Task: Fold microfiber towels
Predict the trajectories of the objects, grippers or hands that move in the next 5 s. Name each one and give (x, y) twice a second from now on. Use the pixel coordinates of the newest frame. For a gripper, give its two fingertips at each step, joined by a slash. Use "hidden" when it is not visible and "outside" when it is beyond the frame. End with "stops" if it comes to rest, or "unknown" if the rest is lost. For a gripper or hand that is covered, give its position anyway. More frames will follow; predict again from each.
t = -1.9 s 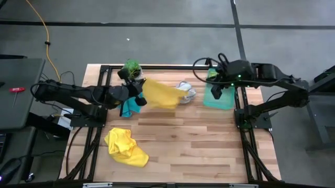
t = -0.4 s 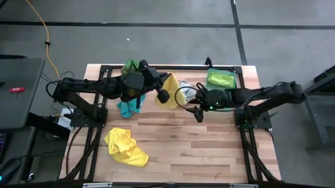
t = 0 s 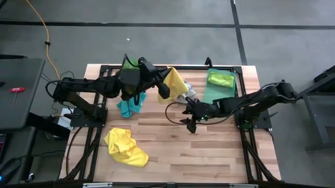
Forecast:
pale yellow microfiber towel: (172, 87) (170, 88) (172, 90) (175, 95) (177, 101) (178, 109) (179, 116) (177, 117) (176, 117) stops
robot's left gripper: (172, 67)/(172, 67) (169, 64)/(169, 64) (168, 65)/(168, 65) (167, 69)/(167, 69) (160, 82)/(160, 82) (165, 102)/(165, 102) (169, 114)/(169, 114) (160, 118)/(160, 118) (156, 125)/(156, 125) stops
robot's right gripper: (180, 121)/(182, 114) (171, 106)/(175, 100) (173, 99)/(177, 92) (183, 97)/(185, 90) (189, 105)/(191, 99) (194, 108)/(197, 103) (198, 114)/(203, 109) (198, 126)/(200, 119) (188, 122)/(189, 115) (186, 116)/(187, 109) (187, 115)/(188, 110)

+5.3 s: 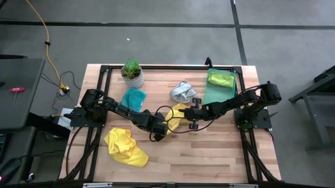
pale yellow microfiber towel: (175, 118) (176, 117) (174, 104) (169, 93) (165, 98) (163, 105) (162, 111) (159, 109) (157, 108) stops
robot's left gripper: (156, 125)/(156, 125) (155, 124)/(155, 124) (150, 91)/(150, 91) (144, 72)/(144, 72) (146, 121)/(146, 121) (146, 138)/(146, 138) (149, 112)/(149, 112) (142, 99)/(142, 99) stops
robot's right gripper: (187, 114)/(188, 112) (188, 112)/(188, 112) (200, 101)/(200, 101) (203, 87)/(203, 87) (199, 127)/(199, 127) (182, 130)/(182, 130) (178, 117)/(178, 117) (175, 120)/(175, 120) (170, 117)/(170, 117) (171, 106)/(171, 106) (168, 113)/(168, 113)

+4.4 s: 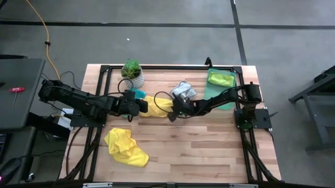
pale yellow microfiber towel: (157, 107) (157, 107) (157, 107) (159, 109) (165, 114) (167, 116) (167, 116) (166, 116) (167, 121) (169, 122) (166, 124)
robot's left gripper: (143, 100)/(143, 100) (142, 100)/(142, 100) (142, 100)/(142, 100) (143, 100)/(143, 100) (143, 105)/(143, 105) (143, 117)/(143, 117) (144, 115)/(144, 115) (144, 114)/(144, 114) (144, 115)/(144, 115) (149, 128)/(149, 128) (146, 139)/(146, 139)
robot's right gripper: (171, 107)/(171, 107) (168, 110)/(168, 110) (170, 112)/(170, 112) (173, 114)/(173, 114) (186, 133)/(186, 133) (190, 135)/(190, 135) (178, 123)/(178, 123) (180, 128)/(180, 128) (195, 137)/(195, 137) (192, 130)/(192, 130) (189, 121)/(189, 121)

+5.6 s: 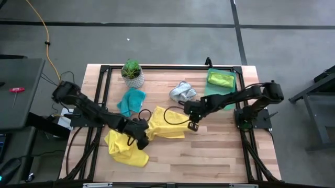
robot's left gripper: (147, 135)/(148, 138) (151, 115)/(153, 120) (159, 115)/(159, 115) (152, 107)/(152, 107) (153, 107)/(153, 107) (156, 131)/(156, 131) (155, 142)/(155, 142) (152, 143)/(152, 143) (148, 134)/(148, 134) (146, 142)/(146, 143) (144, 142)/(143, 149)
robot's right gripper: (190, 121)/(190, 121) (184, 135)/(184, 135) (180, 137)/(180, 137) (194, 144)/(194, 144) (196, 140)/(196, 140) (191, 113)/(191, 113) (188, 107)/(188, 107) (190, 107)/(190, 107) (191, 102)/(191, 102) (189, 112)/(189, 112) (189, 113)/(189, 113)

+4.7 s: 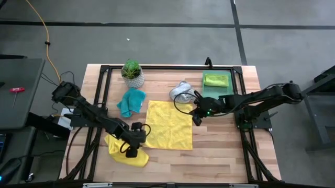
robot's left gripper: (143, 142)/(142, 147) (144, 143)/(143, 150) (143, 143)/(142, 146) (145, 141)/(145, 141) (146, 141)/(146, 141) (145, 143)/(145, 143) (144, 145)/(144, 145) (142, 150)/(142, 150) (145, 129)/(145, 129) (143, 121)/(143, 121) (144, 118)/(144, 118)
robot's right gripper: (189, 113)/(189, 113) (190, 113)/(190, 113) (190, 113)/(190, 113) (190, 121)/(190, 121) (196, 146)/(196, 140) (192, 156)/(190, 149) (191, 153)/(190, 149) (195, 147)/(195, 147) (191, 128)/(191, 128) (190, 114)/(190, 114) (187, 112)/(187, 112)

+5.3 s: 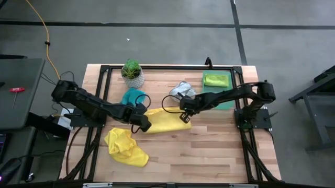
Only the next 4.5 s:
pale yellow microfiber towel: (166, 120) (165, 118) (162, 116) (162, 116) (162, 116) (162, 116) (162, 116) (163, 118) (165, 128) (165, 130)
robot's left gripper: (144, 116)/(144, 116) (143, 111)/(144, 111) (136, 105)/(138, 107) (138, 109)/(141, 114) (140, 126)/(141, 131) (140, 126)/(140, 132) (140, 127)/(141, 132) (142, 131)/(143, 137) (143, 141)/(143, 145) (142, 144)/(142, 144)
robot's right gripper: (187, 111)/(187, 111) (186, 110)/(186, 110) (184, 107)/(187, 104) (182, 115)/(184, 109) (181, 126)/(182, 119) (180, 129)/(180, 122) (183, 131)/(183, 124) (186, 130)/(186, 127) (191, 138)/(191, 138) (190, 139)/(190, 139)

